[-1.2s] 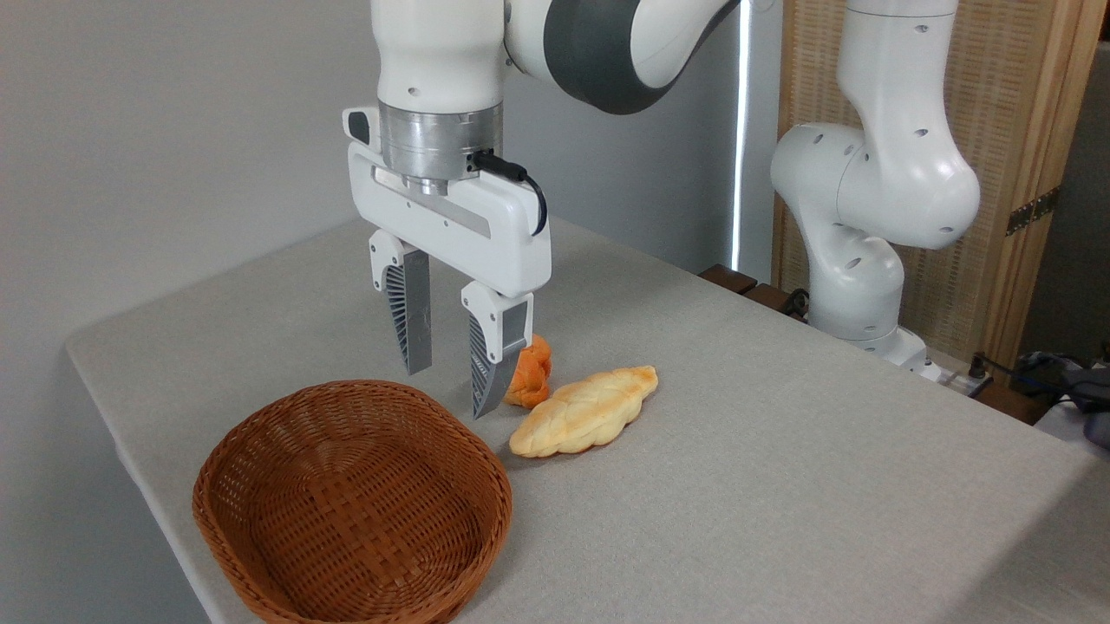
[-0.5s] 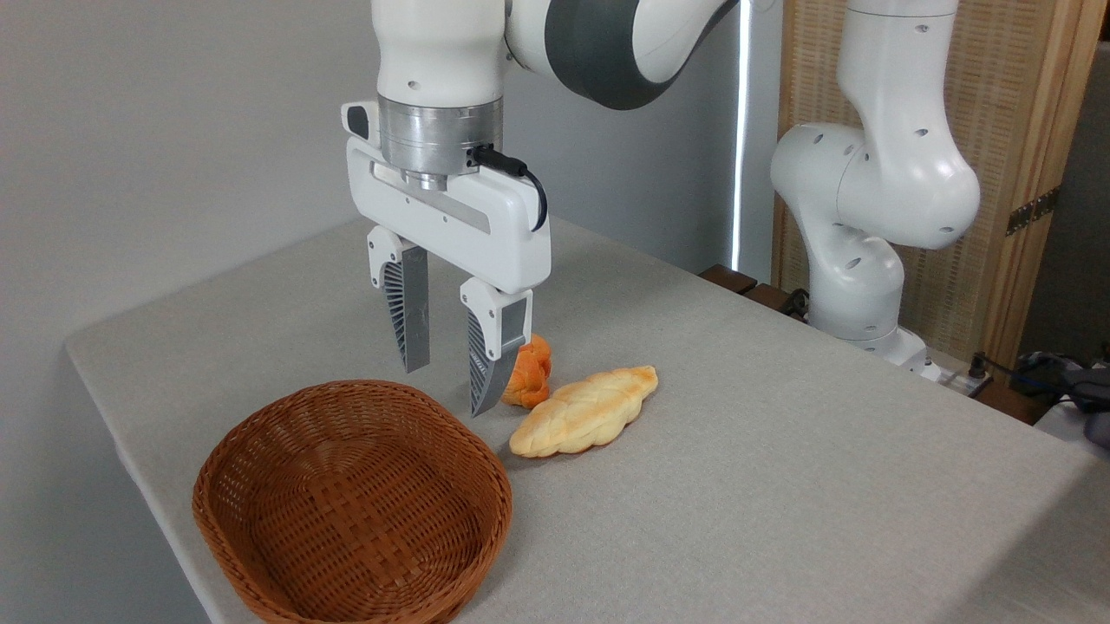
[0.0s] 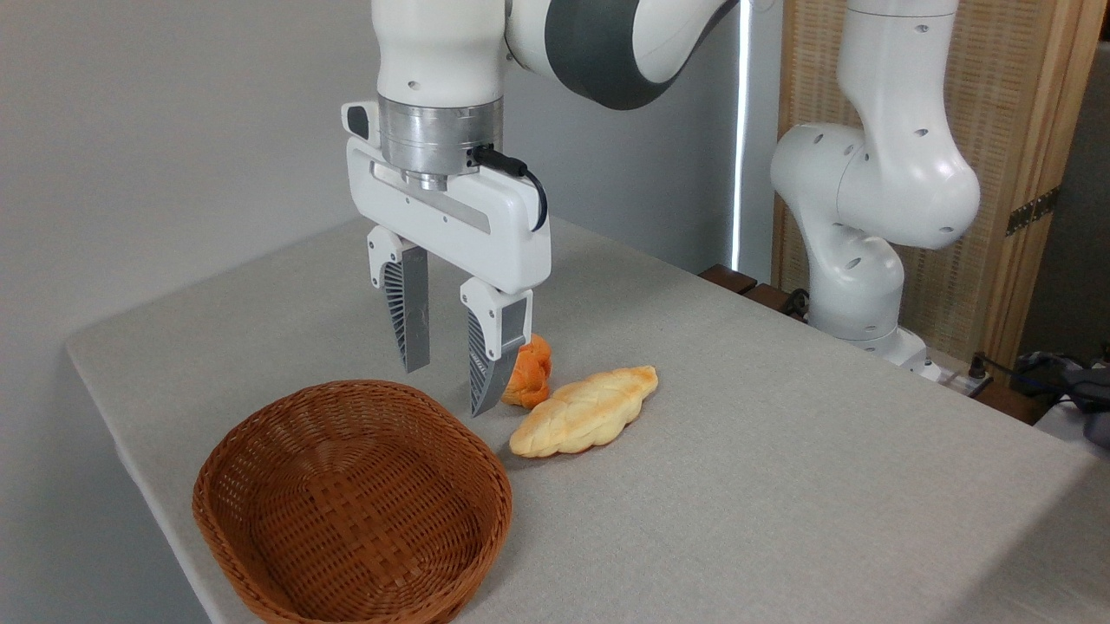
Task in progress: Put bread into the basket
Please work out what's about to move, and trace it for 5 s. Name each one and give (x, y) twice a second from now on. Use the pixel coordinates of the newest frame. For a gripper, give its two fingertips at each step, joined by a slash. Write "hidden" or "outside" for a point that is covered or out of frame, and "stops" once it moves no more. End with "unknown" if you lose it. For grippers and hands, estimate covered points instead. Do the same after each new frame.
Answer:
orange croissant bread: (522, 371) (522, 371) (522, 371) (522, 371) (522, 371) (522, 371) (521, 371) (520, 372) (520, 373) (518, 372) (496, 358)
robot gripper: (411, 371)/(475, 416) (413, 373)/(477, 416) (460, 361)/(520, 400) (470, 348)/(529, 387) (491, 350)/(546, 390) (486, 354)/(540, 392) (488, 358)/(534, 389) (490, 361)/(528, 387) (491, 362)/(525, 386) (489, 361)/(521, 382) (469, 345)/(495, 363)

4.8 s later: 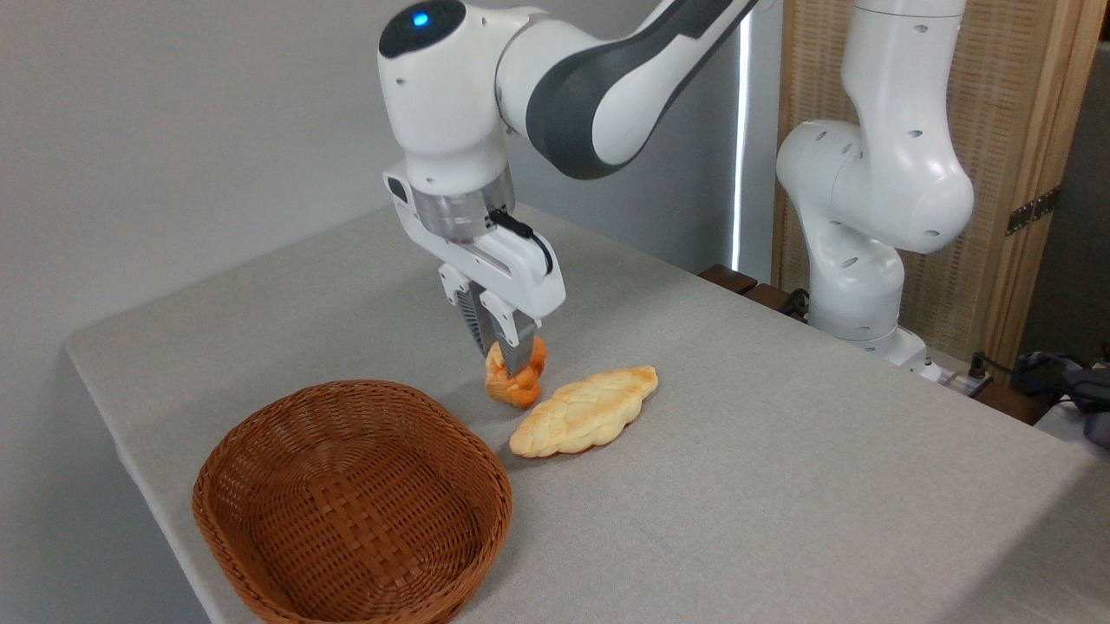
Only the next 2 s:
orange croissant bread: (515, 371) (468, 340) (393, 365) (362, 420) (361, 463)
robot gripper: (487, 359)/(513, 378) (442, 324)/(467, 341) (367, 342)/(394, 365) (333, 367)/(371, 400) (326, 364)/(378, 411)

